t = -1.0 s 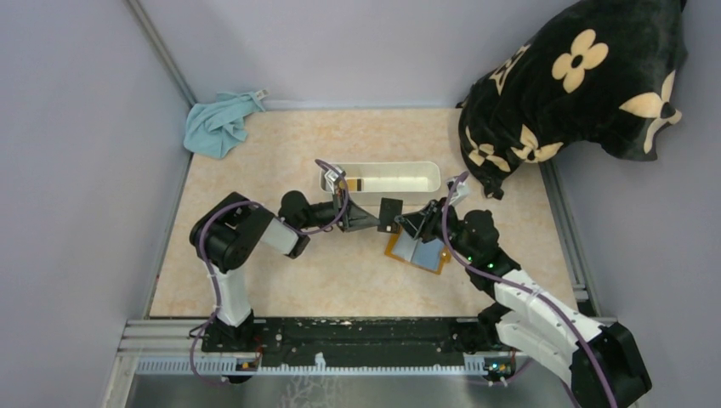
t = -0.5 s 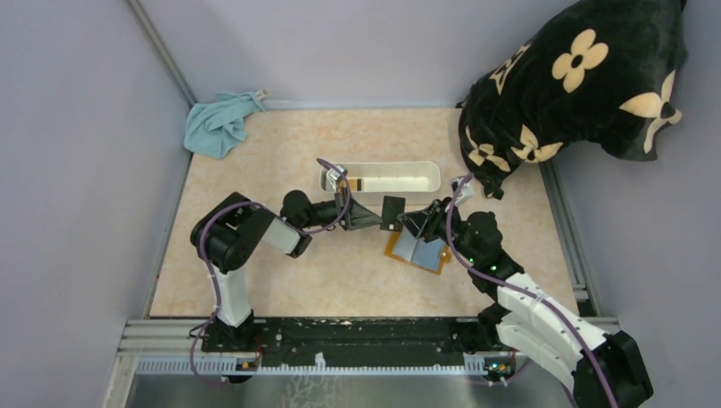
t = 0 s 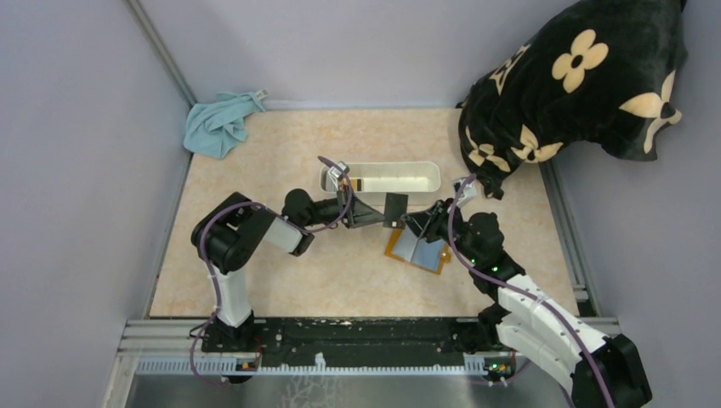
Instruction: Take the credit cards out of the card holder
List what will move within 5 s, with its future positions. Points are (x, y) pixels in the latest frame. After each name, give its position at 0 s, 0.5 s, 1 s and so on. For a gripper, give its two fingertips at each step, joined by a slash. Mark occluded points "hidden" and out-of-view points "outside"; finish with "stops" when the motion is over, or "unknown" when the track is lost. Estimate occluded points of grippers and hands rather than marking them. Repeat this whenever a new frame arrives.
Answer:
black credit card: (395, 211) (398, 211) (398, 198) (372, 183) (348, 170) (344, 173) (340, 178) stops
robot's left gripper: (386, 217)/(386, 217) (390, 218)/(390, 218) (361, 223)/(362, 220) (342, 193)/(346, 191) (294, 199)/(317, 191) (292, 205)/(315, 197) (292, 207)/(315, 200) (293, 210)/(317, 203) (295, 211)/(318, 204) (297, 213)/(320, 206) (307, 212)/(329, 207)
robot's right gripper: (403, 214)/(407, 213) (404, 212)/(404, 212) (404, 201)/(404, 201) (375, 157)/(375, 157) (346, 169)/(346, 169) (346, 171)/(346, 171) (344, 178)/(344, 178) (344, 182)/(344, 182) (335, 180)/(342, 179) (338, 183)/(345, 182) (389, 167)/(395, 167)

